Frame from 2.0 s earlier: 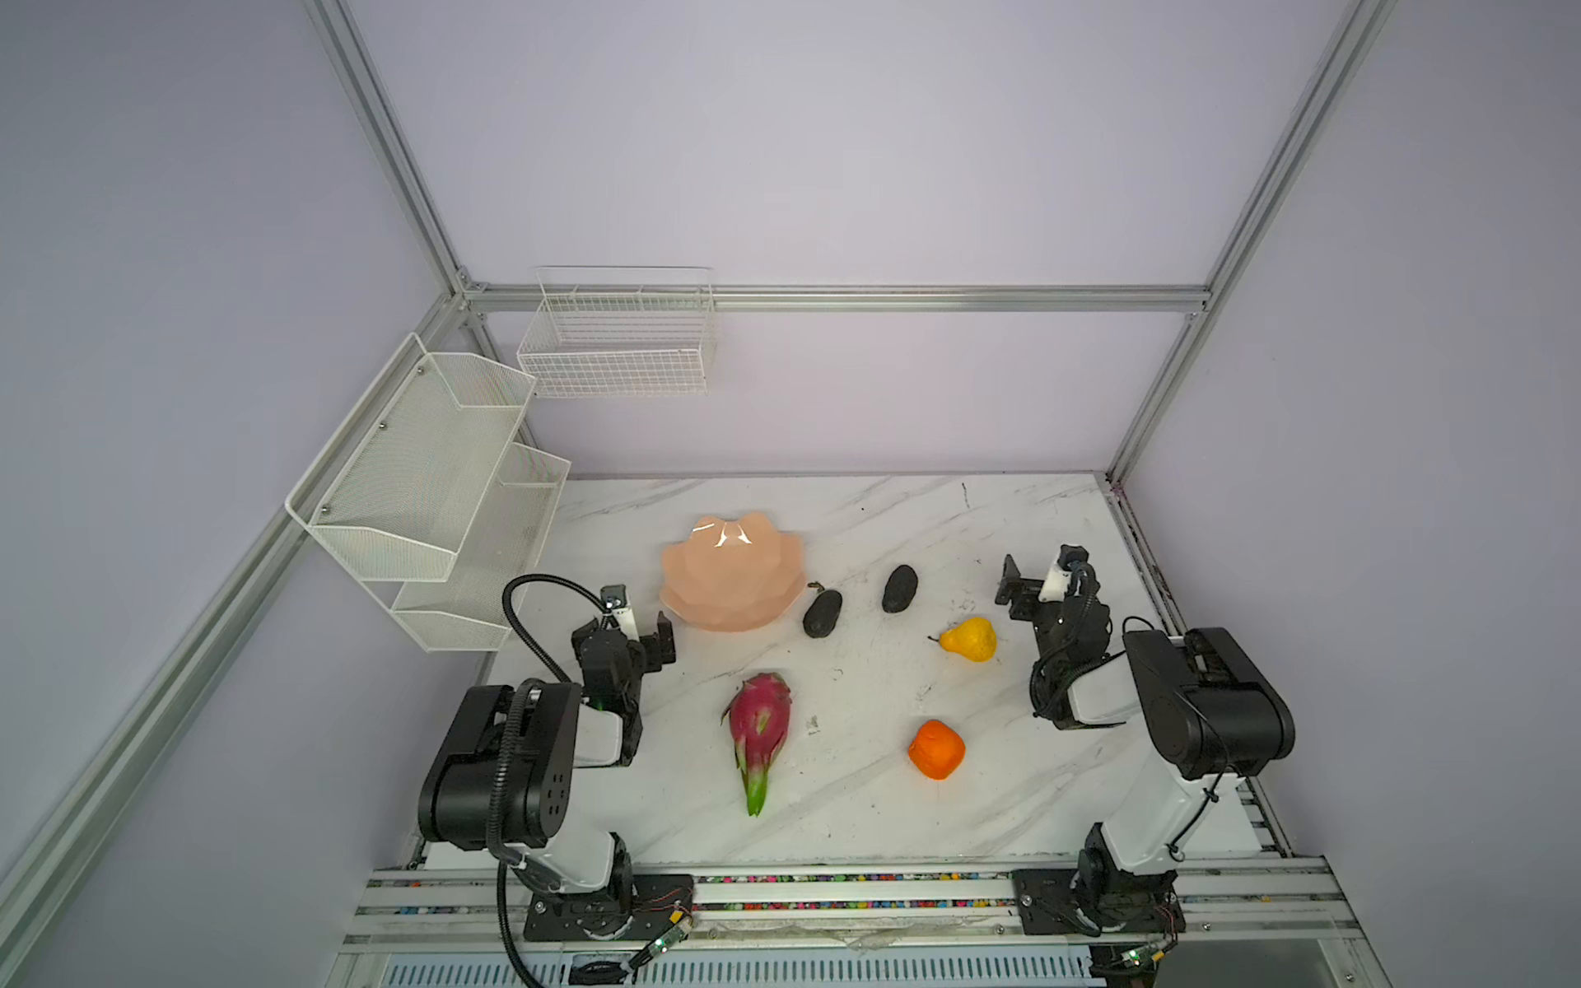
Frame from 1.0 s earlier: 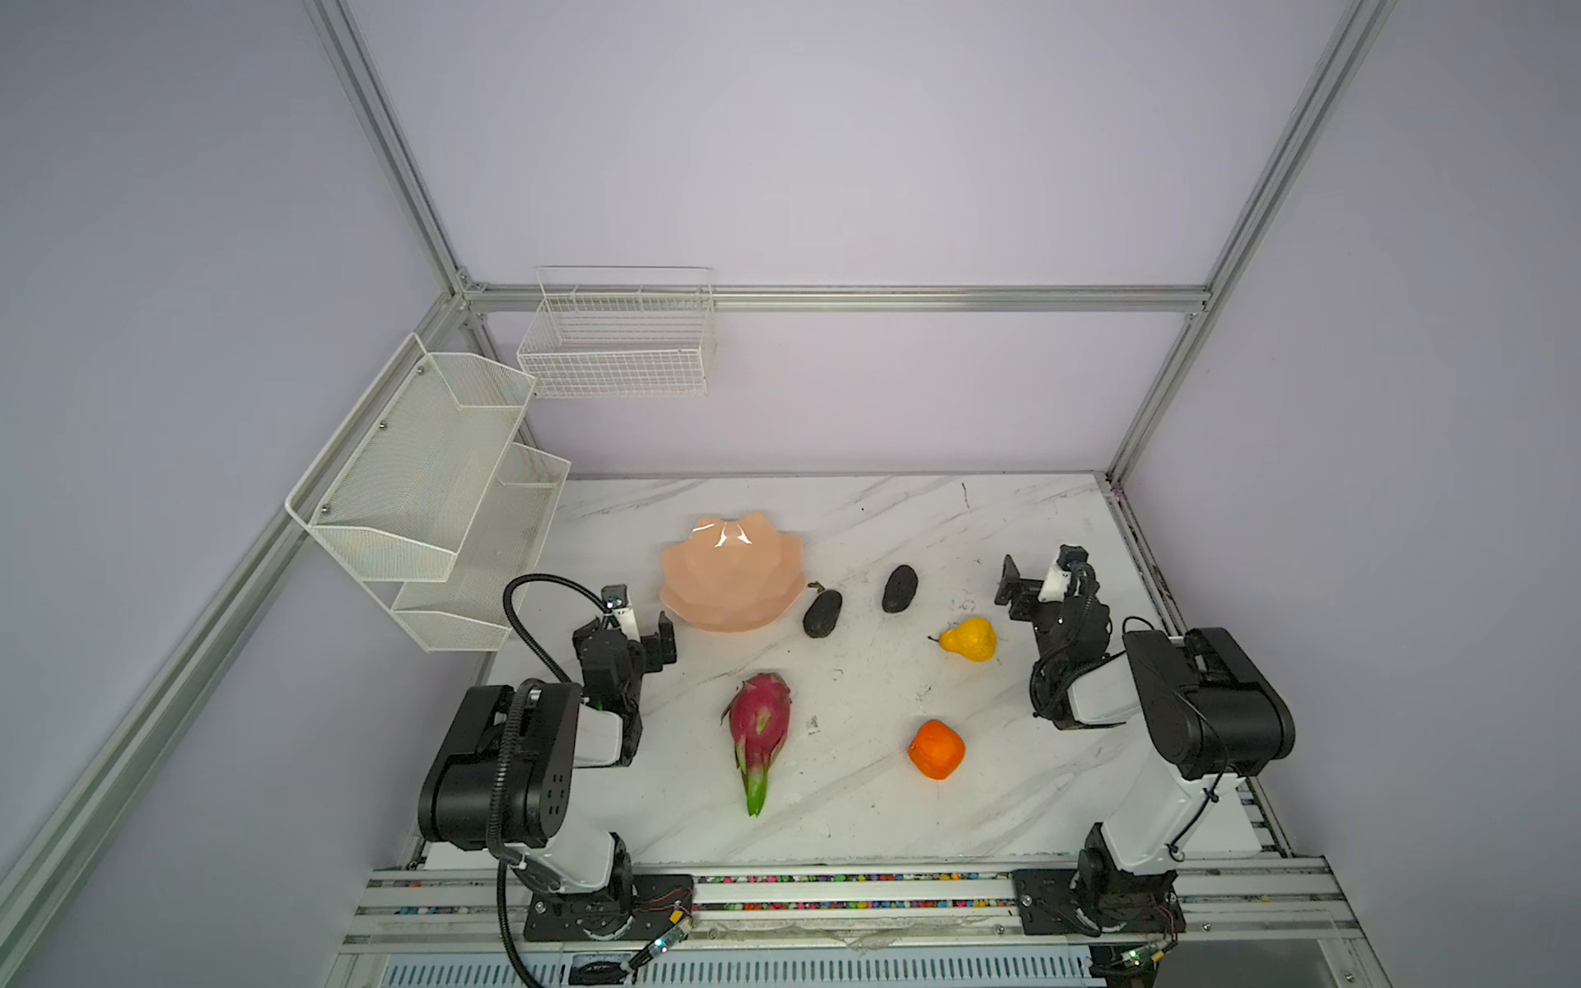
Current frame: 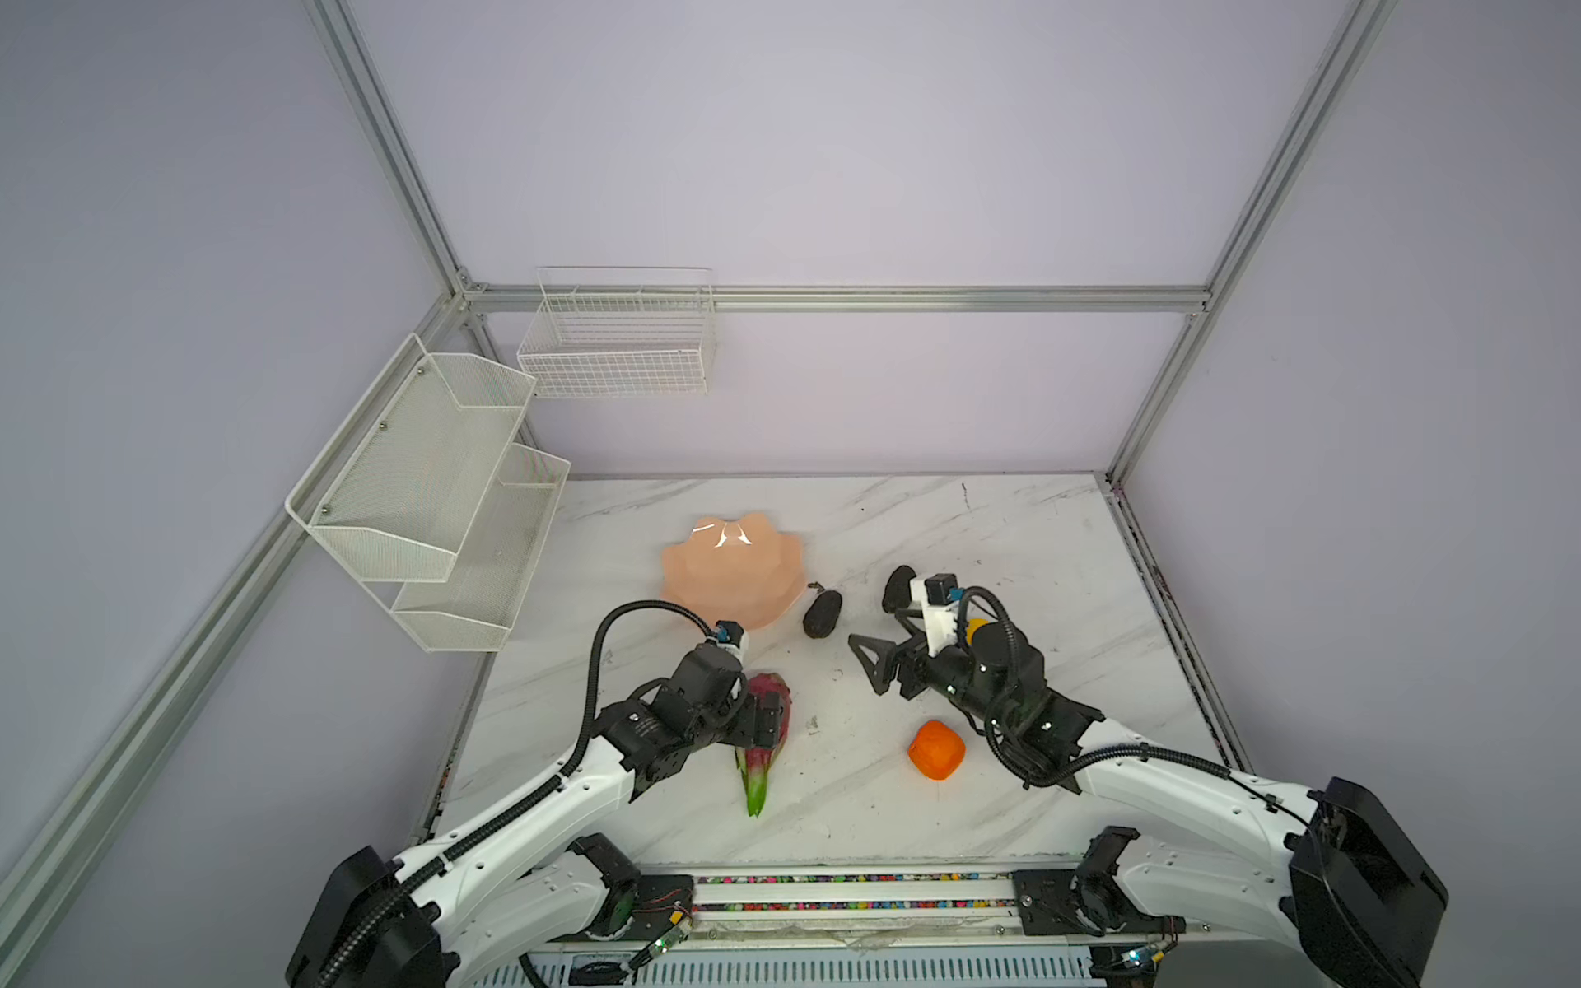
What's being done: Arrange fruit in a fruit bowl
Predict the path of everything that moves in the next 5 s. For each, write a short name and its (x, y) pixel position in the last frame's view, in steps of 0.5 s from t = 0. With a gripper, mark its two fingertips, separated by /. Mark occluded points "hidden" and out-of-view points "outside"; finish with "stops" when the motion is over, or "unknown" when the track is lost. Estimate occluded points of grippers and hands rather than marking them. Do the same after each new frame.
pink dragon fruit: (758, 729) (756, 729) (747, 663) (739, 598) (734, 562) stops
robot's left gripper: (721, 700)/(781, 708) (725, 717)/(786, 730) (735, 698)/(784, 711) (712, 553)/(763, 559) (706, 551)/(751, 558) (706, 555)/(758, 562) (712, 526)/(770, 535) (817, 565)/(860, 598) (812, 591)/(853, 622) (810, 586)/(850, 620) (835, 584)/(872, 623)
robot's right gripper: (851, 637)/(898, 613) (830, 679)/(874, 655) (836, 654)/(880, 636) (817, 592)/(857, 573) (811, 597)/(849, 578) (810, 602)/(848, 583) (831, 601)/(870, 585) (906, 616)/(941, 617) stops

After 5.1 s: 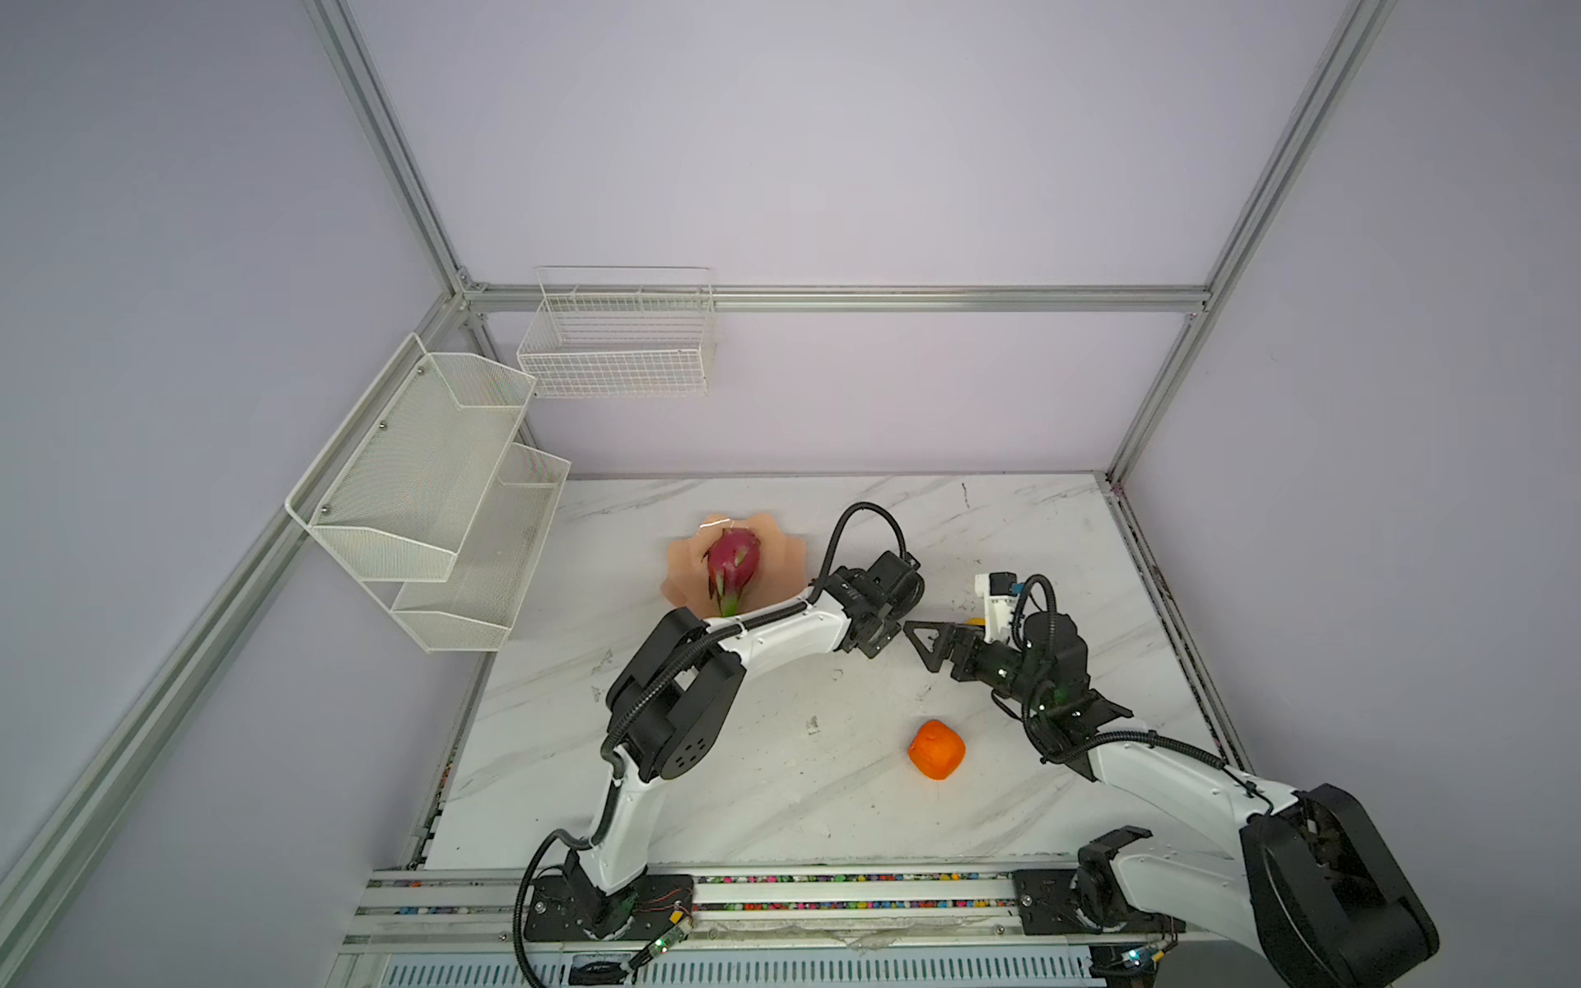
dark avocado: hidden hidden (829, 621) (837, 625) hidden (769, 584) (763, 590) hidden (761, 585) stops
robot's left gripper: (837, 588)/(873, 625) (819, 593)/(855, 624) (826, 608)/(857, 630) (834, 605)/(856, 618) (774, 546)/(799, 552) (760, 567)/(785, 573) (752, 573)/(787, 582) (810, 555)/(854, 571) (865, 590)/(904, 607) (880, 583)/(917, 598) (865, 544)/(895, 556)
robot's right gripper: (906, 625)/(941, 628) (905, 627)/(939, 629) (904, 629)/(938, 632) (901, 632)/(935, 634) (875, 611)/(905, 607) (856, 626)/(885, 619) (855, 626)/(886, 620) (910, 586)/(943, 593) (938, 598)/(970, 611) stops

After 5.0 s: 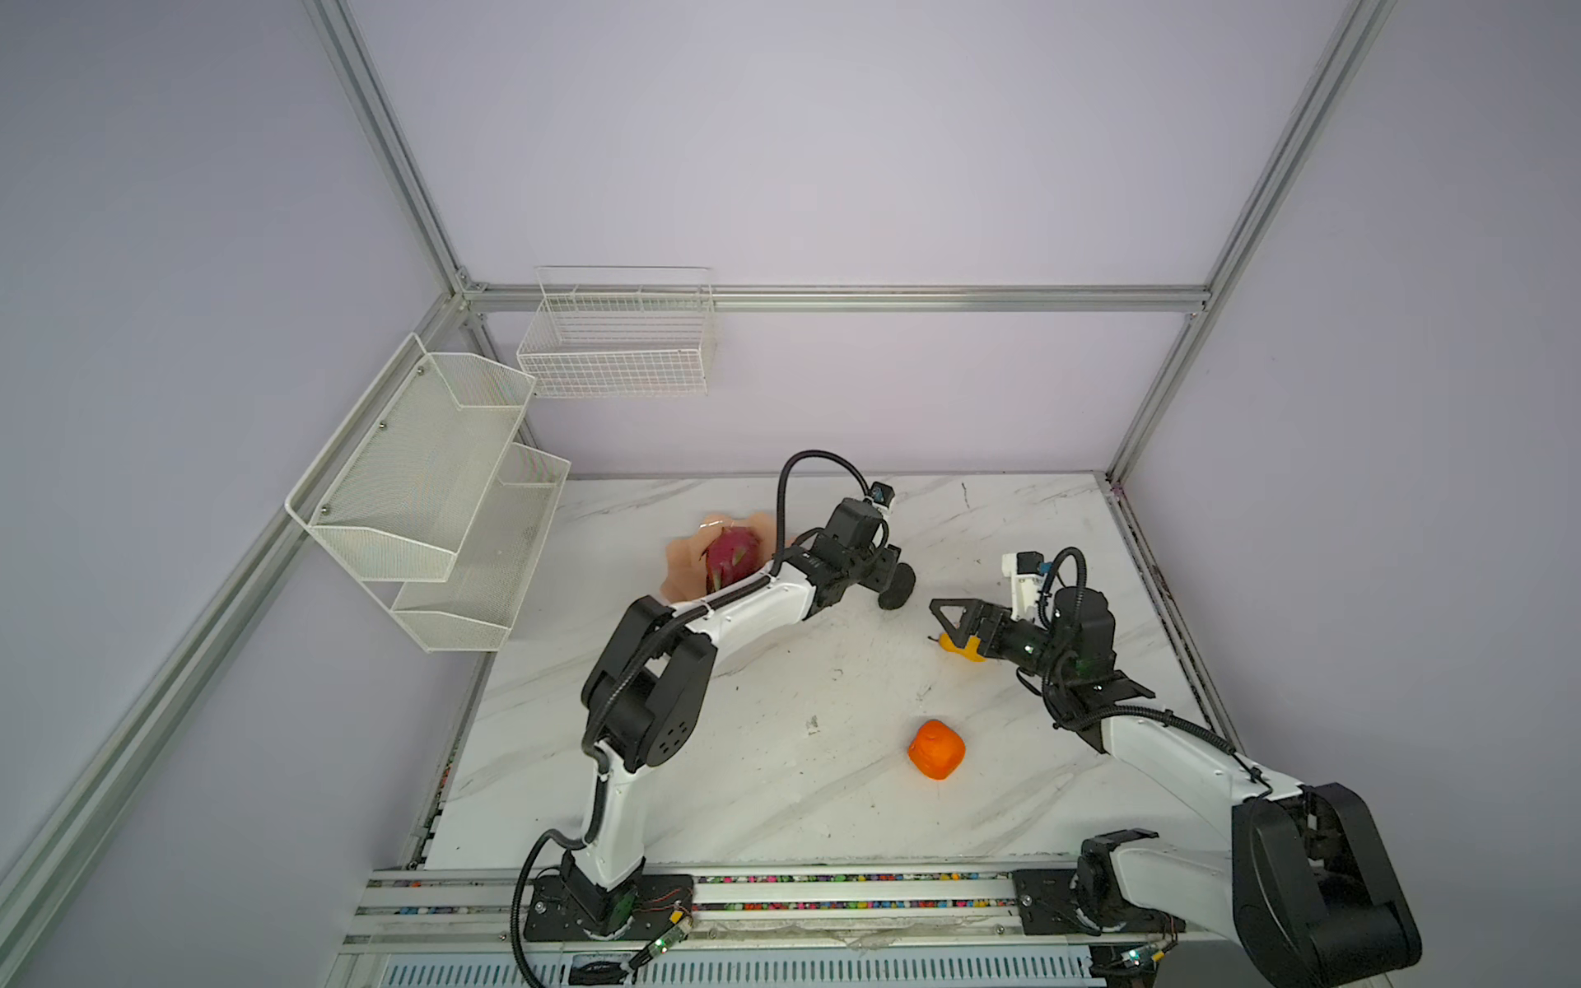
dark avocado: (897, 585) (897, 585) (895, 583) (893, 582) (887, 573) hidden hidden hidden (773, 548) hidden (768, 546)
robot's left gripper: (865, 544)/(895, 556) (808, 529)/(843, 541) (872, 581)/(908, 600) (880, 578)/(912, 594) (865, 529)/(890, 539) (763, 528)/(788, 533) (754, 552)/(779, 557) (758, 545)/(790, 551) (756, 521)/(798, 530) (808, 602)/(859, 631) (891, 724)/(934, 780)
robot's right gripper: (931, 605)/(964, 611) (881, 608)/(914, 608) (942, 601)/(972, 614) (946, 600)/(975, 613) (936, 591)/(968, 600) (856, 600)/(887, 600) (858, 597)/(889, 598) (858, 598)/(890, 598) (860, 597)/(892, 597) (908, 638)/(954, 643) (950, 694)/(991, 711)

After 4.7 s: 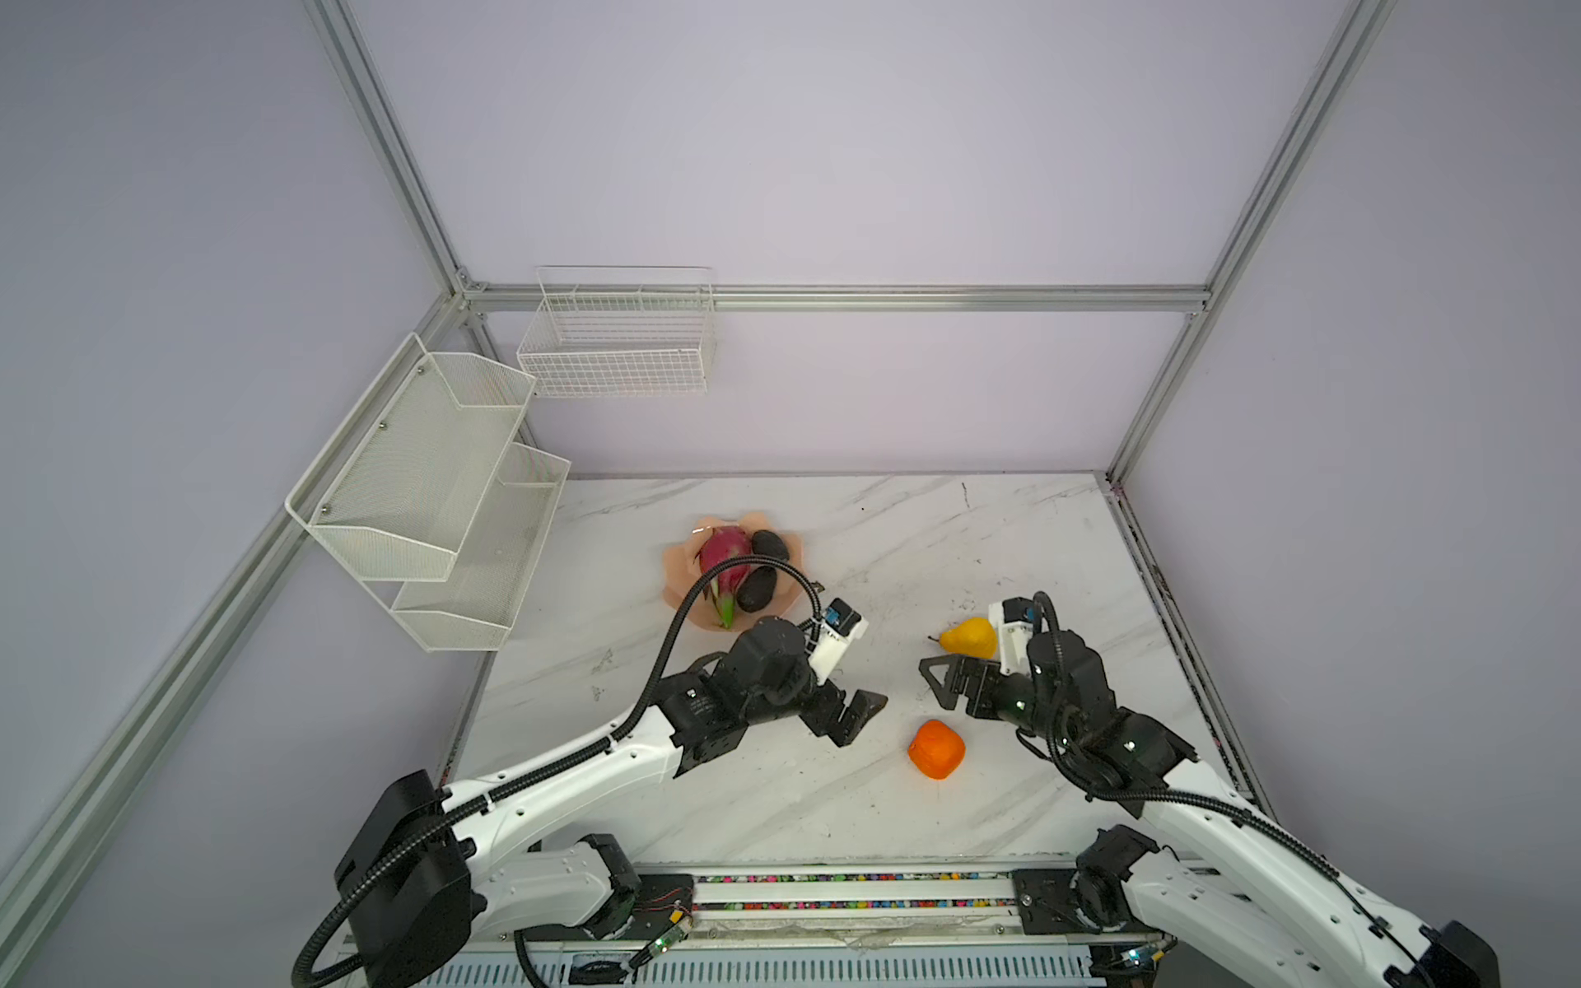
orange fruit: (936, 748) (936, 748) (938, 746) (935, 742) (934, 743) (934, 728) (934, 713) (936, 705) (939, 699) hidden hidden
robot's left gripper: (838, 657)/(885, 703) (887, 735)/(930, 788) (906, 722)/(951, 773) (917, 716)/(954, 758) (895, 680)/(941, 725) (900, 718)/(945, 767) (904, 707)/(951, 753) (905, 690)/(955, 727) (929, 687)/(962, 711) (846, 594)/(883, 612) (688, 595)/(727, 602)
robot's right gripper: (923, 663)/(971, 671) (958, 699)/(995, 718) (954, 708)/(991, 728) (953, 708)/(990, 729) (928, 687)/(966, 705) (949, 697)/(983, 719) (963, 685)/(994, 706) (974, 664)/(1005, 686) (972, 664)/(1005, 684) (900, 625)/(943, 632) (802, 616)/(840, 609)

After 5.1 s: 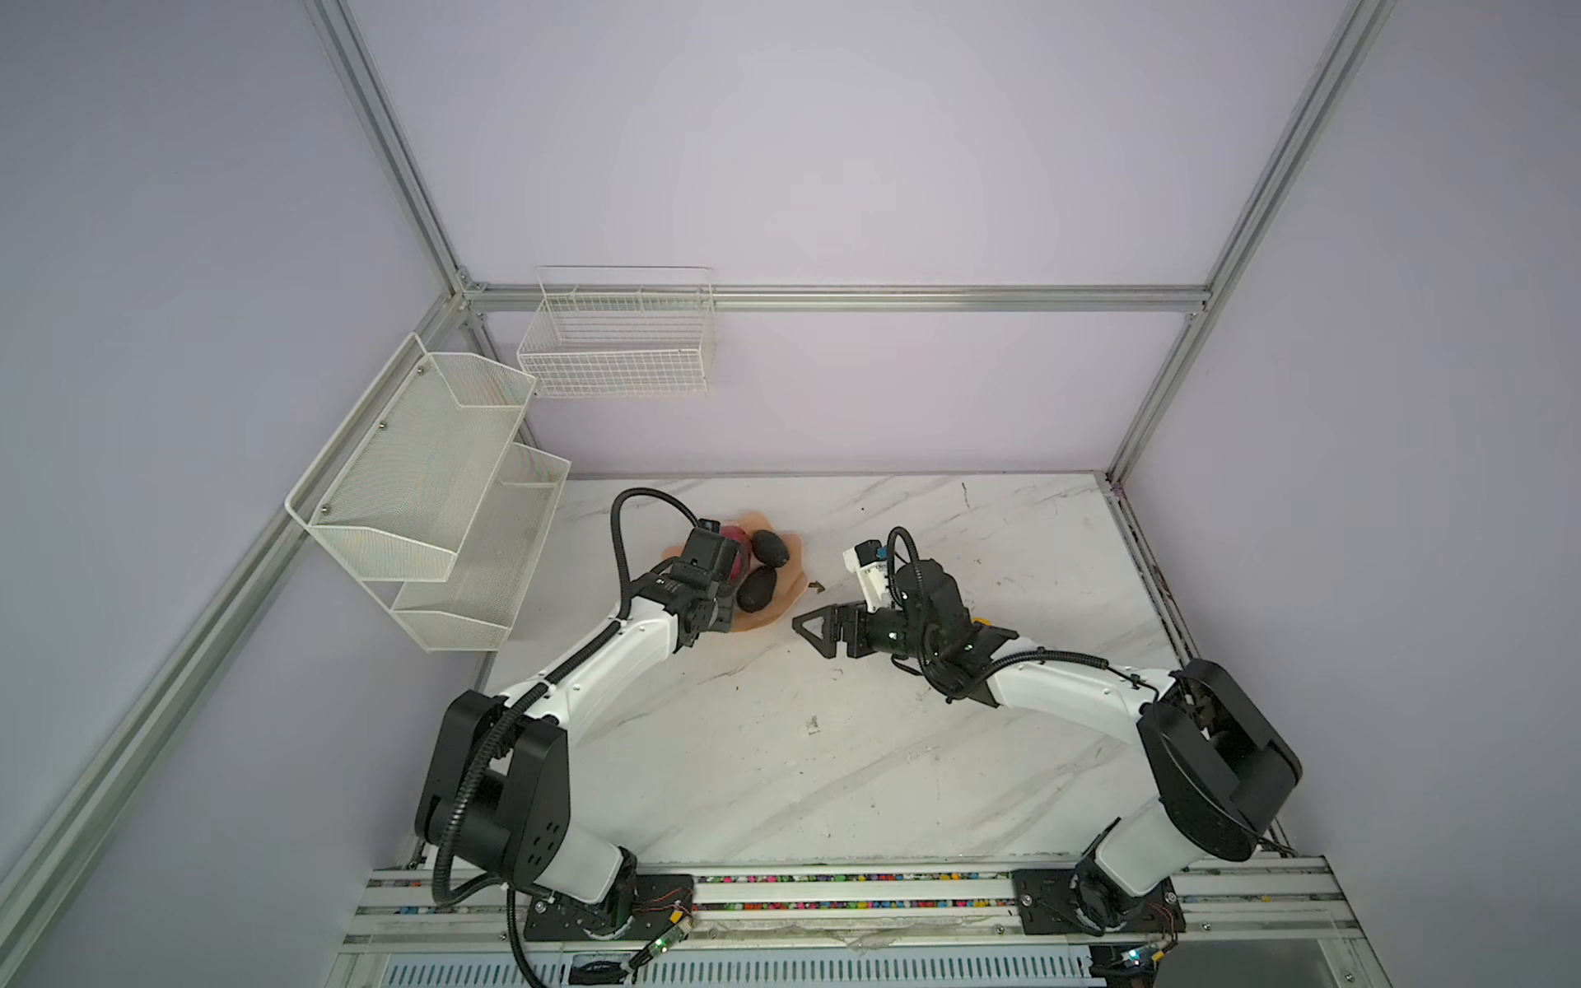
yellow pear: (968, 637) (968, 637) (968, 637) (968, 637) (968, 637) (968, 637) (968, 637) (968, 637) (920, 627) (839, 610) (758, 593)
robot's left gripper: (679, 598)/(718, 604) (677, 586)/(714, 591) (673, 590)/(713, 595) (666, 581)/(717, 587) (715, 552)/(778, 564) (858, 602)/(911, 637) (869, 613)/(921, 648) (870, 615)/(921, 649) (842, 610)/(898, 639) (696, 596)/(763, 597) (662, 620)/(730, 616)
robot's right gripper: (794, 622)/(832, 614) (795, 618)/(834, 611) (796, 617)/(835, 610) (798, 611)/(837, 603) (911, 578)/(950, 595) (977, 591)/(1023, 621) (966, 621)/(1014, 647) (955, 628)/(993, 649) (941, 613)/(973, 626) (804, 576)/(833, 575) (746, 593)/(775, 587)

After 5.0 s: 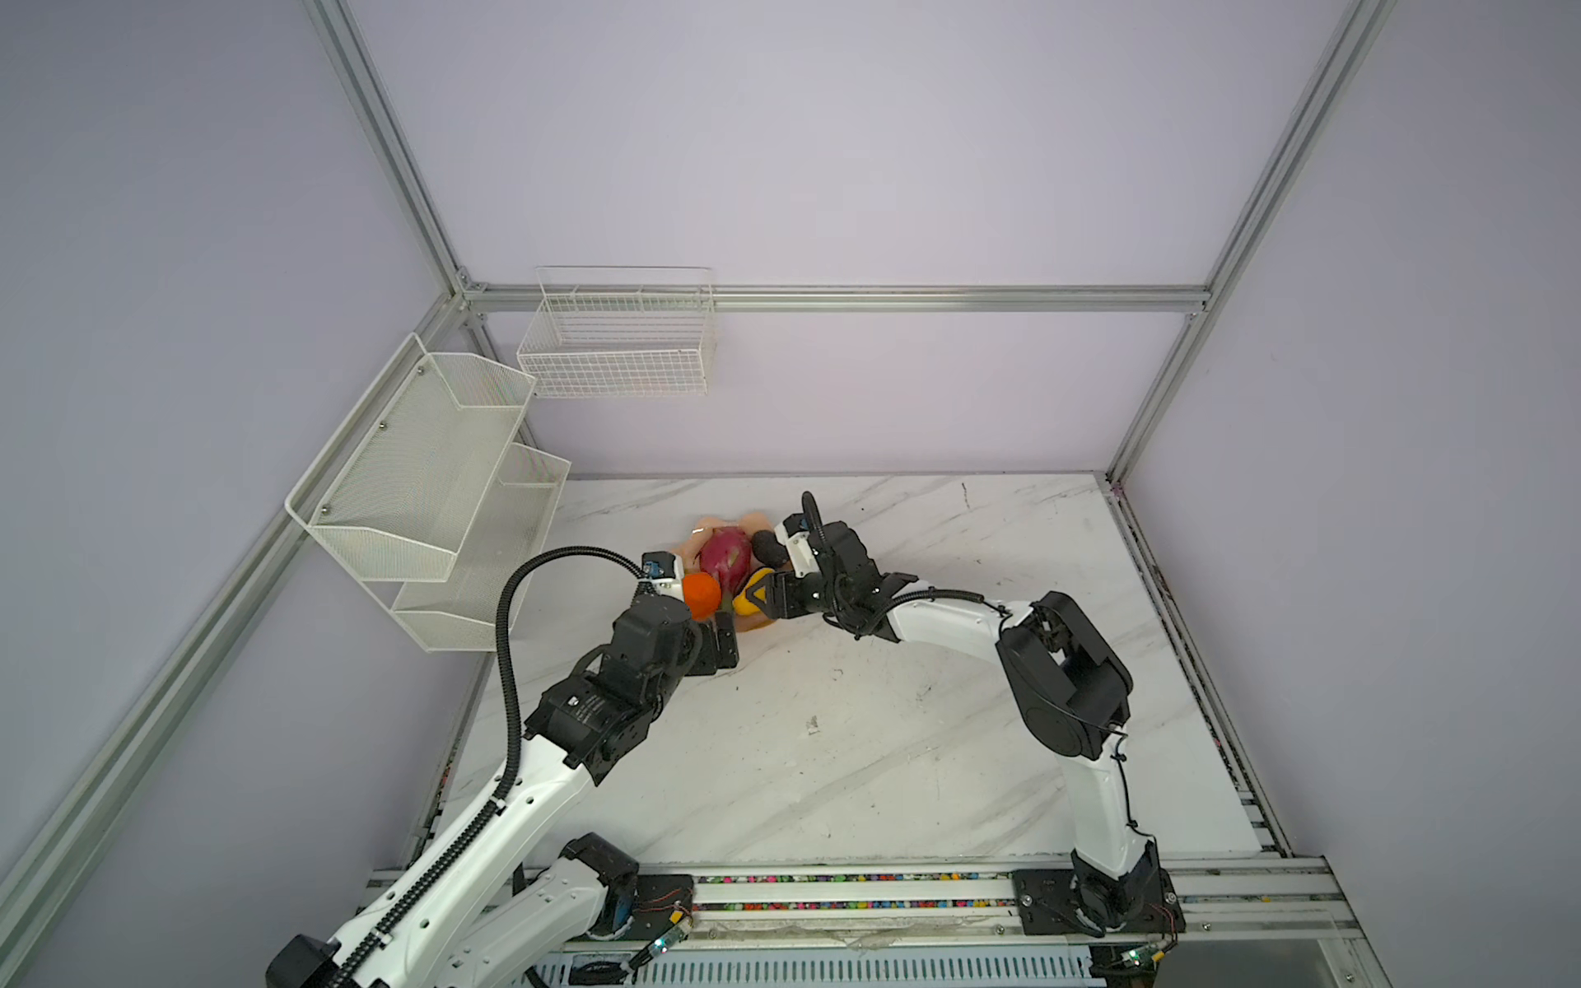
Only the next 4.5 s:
robot's left gripper: (662, 620)/(730, 616) (660, 622)/(728, 617) (658, 623)/(727, 618) (654, 623)/(723, 618) (582, 653)/(652, 634) (579, 652)/(643, 633) (592, 643)/(655, 632) (594, 624)/(657, 615) stops
robot's right gripper: (746, 593)/(775, 587) (748, 590)/(780, 583) (744, 587)/(787, 576) (759, 554)/(808, 542) (1008, 513)/(1070, 529) (998, 586)/(1060, 594) (1000, 573)/(1061, 576) (1002, 559)/(1062, 564) (1025, 575)/(1086, 588) (1014, 552)/(1074, 560)

